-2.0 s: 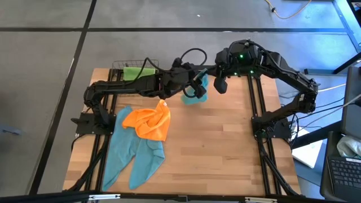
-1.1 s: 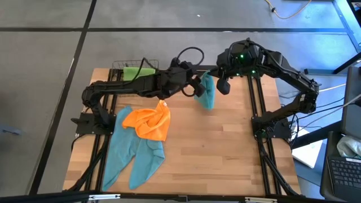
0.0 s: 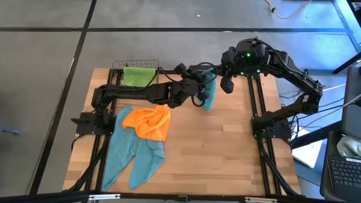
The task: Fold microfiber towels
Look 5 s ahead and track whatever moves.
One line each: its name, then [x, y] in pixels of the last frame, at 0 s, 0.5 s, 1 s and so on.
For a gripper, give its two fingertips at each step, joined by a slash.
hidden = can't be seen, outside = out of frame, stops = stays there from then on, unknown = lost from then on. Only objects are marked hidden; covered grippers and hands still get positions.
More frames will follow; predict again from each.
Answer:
teal microfiber towel: [206, 89] [205, 87] [202, 82] [198, 81] [198, 86] [197, 84] [201, 93] [206, 102] [213, 107] [208, 100] [206, 99]
robot's left gripper: [199, 68]/[204, 74] [201, 67]/[205, 73] [198, 58]/[204, 63] [193, 60]/[198, 66] [189, 65]/[194, 71] [181, 67]/[184, 73] [185, 74]/[187, 81] [187, 82]/[188, 88] [208, 74]/[210, 80] [211, 80]/[215, 87] [208, 83]/[212, 90]
robot's right gripper: [211, 72]/[211, 71] [211, 72]/[211, 71] [210, 75]/[210, 74] [209, 73]/[209, 73] [209, 77]/[209, 77] [211, 81]/[211, 81] [215, 84]/[215, 83] [216, 88]/[216, 88] [217, 88]/[216, 87] [215, 84]/[215, 84] [215, 84]/[215, 84]

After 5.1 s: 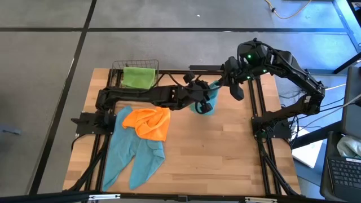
teal microfiber towel: [206, 99] [209, 103] [211, 102] [206, 92] [198, 84] [201, 84] [207, 87] [214, 101] [218, 109] [213, 104] [207, 103]
robot's left gripper: [208, 84]/[211, 90] [192, 80]/[196, 86] [209, 81]/[213, 87] [208, 80]/[212, 86] [201, 73]/[205, 79] [203, 75]/[207, 81] [201, 75]/[204, 81] [192, 75]/[195, 81] [201, 80]/[203, 87] [210, 76]/[214, 83] [206, 75]/[211, 81]
robot's right gripper: [216, 85]/[216, 84] [218, 86]/[218, 85] [218, 83]/[218, 83] [214, 79]/[214, 78] [218, 82]/[218, 81] [221, 86]/[221, 86] [222, 87]/[222, 86] [224, 87]/[224, 87] [224, 87]/[224, 87] [219, 79]/[219, 78] [214, 88]/[214, 88]

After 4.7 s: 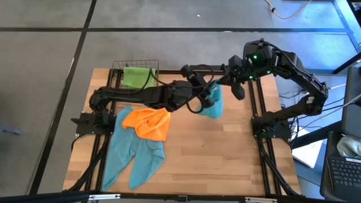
teal microfiber towel: [211, 102] [204, 104] [212, 109] [205, 92] [206, 103] [203, 107] [200, 108] [200, 111] [201, 114] [207, 116] [209, 119]
robot's left gripper: [209, 72]/[214, 79] [202, 78]/[207, 83] [200, 83]/[205, 88] [203, 103]/[209, 109] [206, 99]/[211, 104] [197, 103]/[201, 109] [193, 98]/[197, 104] [190, 97]/[194, 102] [190, 98]/[194, 104] [189, 95]/[193, 101] [193, 95]/[198, 100]
robot's right gripper: [216, 84]/[216, 83] [216, 90]/[216, 90] [216, 90]/[216, 89] [215, 78]/[215, 78] [211, 89]/[211, 89] [209, 97]/[209, 96] [212, 102]/[212, 101] [215, 105]/[215, 105] [216, 107]/[216, 107] [220, 109]/[220, 108] [221, 108]/[220, 107]

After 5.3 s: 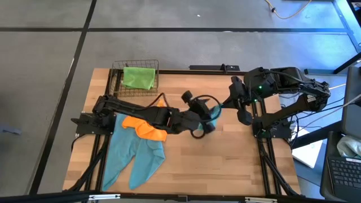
teal microfiber towel: [208, 119] [215, 121] [210, 116] [207, 111] [206, 111] [206, 113] [206, 117] [207, 120] [208, 121] stops
robot's left gripper: [210, 99]/[215, 106] [213, 101]/[218, 108] [213, 99]/[217, 107] [205, 96]/[209, 102] [202, 96]/[205, 102] [201, 98]/[205, 104] [204, 99]/[208, 105] [205, 96]/[209, 103] [195, 99]/[199, 105] [193, 98]/[197, 104] [191, 103]/[195, 108]

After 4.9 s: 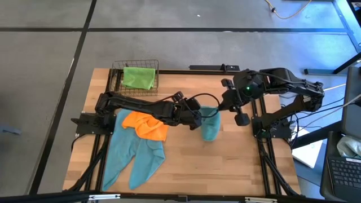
teal microfiber towel: [209, 122] [212, 121] [213, 121] [202, 105] [201, 101] [198, 103] [192, 95] [193, 105] [191, 96] [191, 89] [189, 92]
robot's left gripper: [192, 102]/[195, 108] [192, 109]/[193, 109] [189, 111]/[189, 111] [181, 88]/[181, 88] [181, 99]/[181, 99] [173, 91]/[173, 91] [171, 87]/[171, 87] [168, 104]/[168, 104] [165, 79]/[165, 79] stops
robot's right gripper: [217, 111]/[217, 111] [222, 111]/[221, 110] [229, 113]/[229, 112] [223, 91]/[223, 90] [221, 116]/[221, 115] [218, 97]/[218, 97] [213, 90]/[213, 89] [221, 101]/[221, 101] [215, 95]/[215, 95] [215, 85]/[215, 84] [213, 88]/[213, 88]

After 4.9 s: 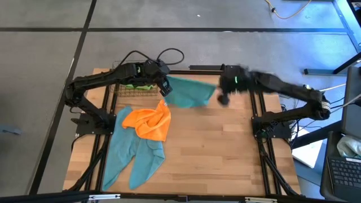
teal microfiber towel: [188, 92] [190, 91] [188, 90] [188, 89] [193, 87] [197, 95] [197, 88] [195, 94] [194, 96] [197, 93] [197, 98]
robot's left gripper: [165, 76]/[165, 76] [165, 76]/[165, 76] [165, 75]/[165, 75] [164, 74]/[164, 74] [173, 83]/[173, 83] [171, 79]/[171, 79] [173, 86]/[173, 86] [172, 87]/[172, 87] [170, 85]/[170, 85] [173, 96]/[173, 96] [174, 88]/[174, 88]
robot's right gripper: [217, 84]/[218, 84] [213, 88]/[213, 88] [215, 87]/[215, 87] [215, 86]/[215, 86] [221, 85]/[221, 85] [223, 77]/[224, 76] [219, 84]/[219, 83] [219, 96]/[219, 96] [222, 87]/[222, 87] [224, 98]/[225, 98] [226, 85]/[226, 85]

